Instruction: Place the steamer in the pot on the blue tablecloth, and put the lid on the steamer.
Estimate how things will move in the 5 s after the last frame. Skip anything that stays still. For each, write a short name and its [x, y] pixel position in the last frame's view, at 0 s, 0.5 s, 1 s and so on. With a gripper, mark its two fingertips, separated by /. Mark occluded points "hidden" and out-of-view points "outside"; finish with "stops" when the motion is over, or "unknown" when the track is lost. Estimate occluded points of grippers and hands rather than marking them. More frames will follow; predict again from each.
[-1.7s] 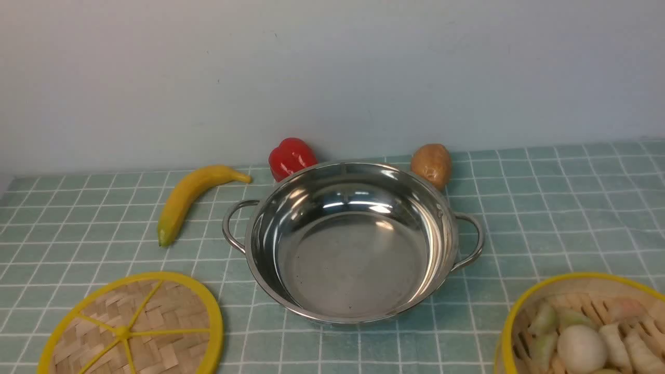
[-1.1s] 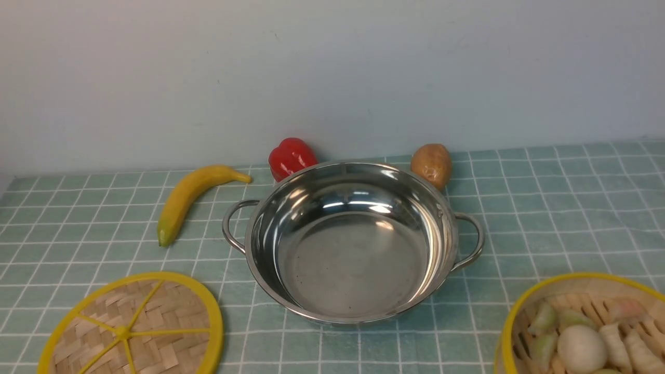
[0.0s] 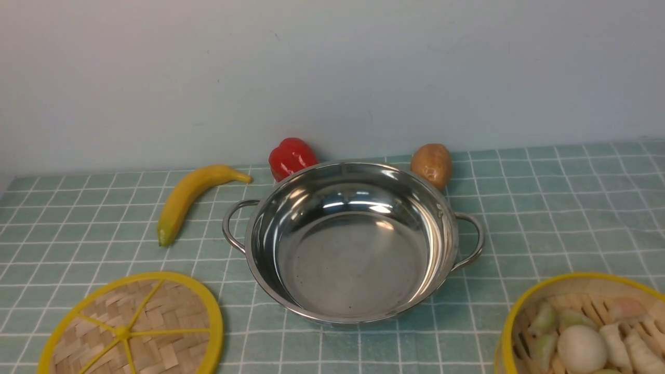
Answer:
bamboo steamer basket with dumplings: [593, 345] [593, 345] [593, 345] [593, 345] [611, 323] [629, 302] [646, 280] [541, 142] [435, 167] [362, 208] [358, 230]
robot's right gripper: outside [621, 274]/[641, 261] [558, 331]/[593, 307] outside/[561, 372] outside outside [592, 353]/[598, 348] [483, 213]/[487, 208] [368, 249]/[370, 242] [352, 277]/[353, 271] [350, 303]/[350, 298]

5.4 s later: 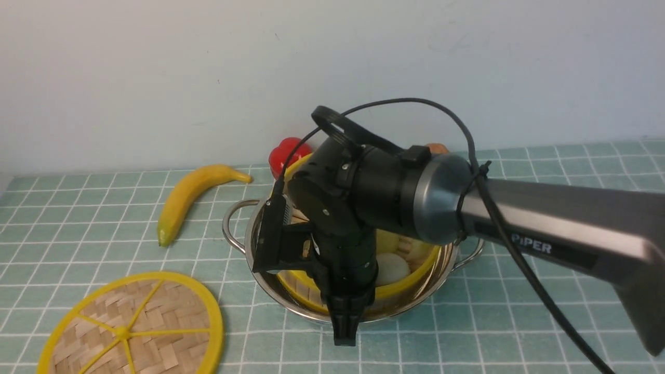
robot's right gripper: [348, 305]/[349, 297] [345, 306]/[348, 276] [343, 268]/[353, 237] [355, 179]/[367, 165] outside [528, 101]/[530, 100] outside outside outside outside outside

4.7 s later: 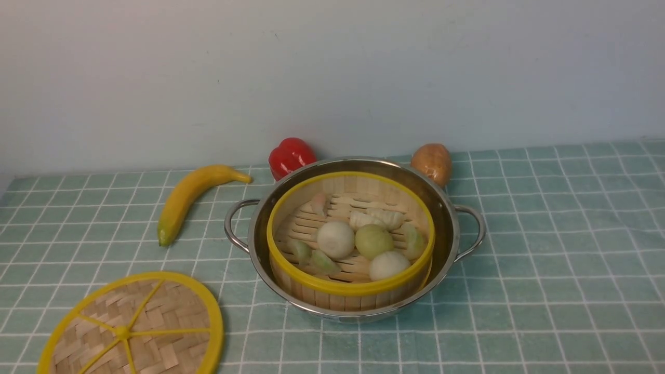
woven bamboo lid with yellow rim: [130, 340] [130, 340] [130, 340] [130, 340] [130, 340] [130, 340] [123, 301] [114, 238] [266, 201] [326, 201] [330, 198]
robot's left gripper: outside outside outside outside/[6, 344] [73, 313]/[99, 313] [112, 331]/[135, 330] [121, 335]/[131, 335] [94, 213]/[104, 216] [262, 138]/[267, 146] [315, 176]/[320, 184] [323, 172]/[328, 180]

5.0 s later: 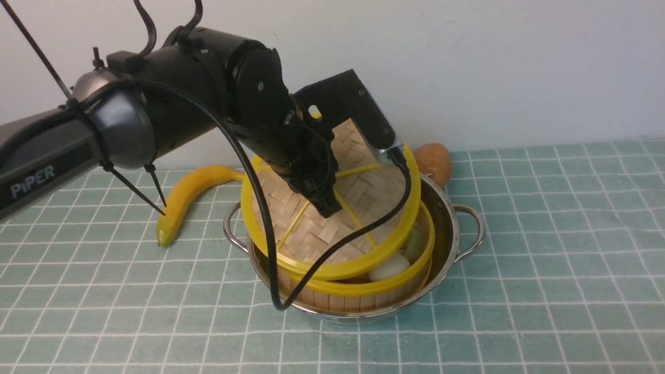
woven bamboo lid with yellow rim: [330, 198] [336, 207] [341, 216] [343, 215] [344, 211] [345, 213] [347, 217] [347, 219] [346, 216] stops
robot's left gripper: [323, 172]/[328, 180] [334, 180]/[338, 188] [337, 192]/[341, 199] [339, 186]/[343, 194] [341, 176]/[345, 184] [338, 185]/[341, 193] [342, 189]/[345, 197] [346, 191]/[349, 199] [344, 190]/[347, 198] [343, 183]/[347, 191] [344, 188]/[348, 196]

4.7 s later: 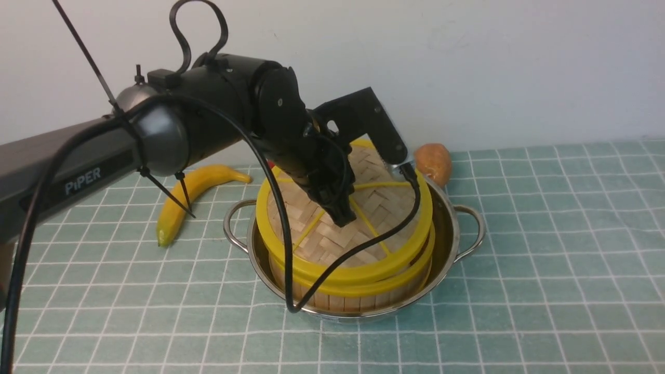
woven bamboo lid with yellow rim: [344, 212] [346, 216] [348, 219] [350, 223] stops
robot's left gripper: [343, 182]/[347, 190] [344, 189]/[348, 197] [346, 188]/[350, 196] [347, 188]/[351, 196] [340, 167]/[354, 200] outside outside outside outside/[21, 262] outside outside

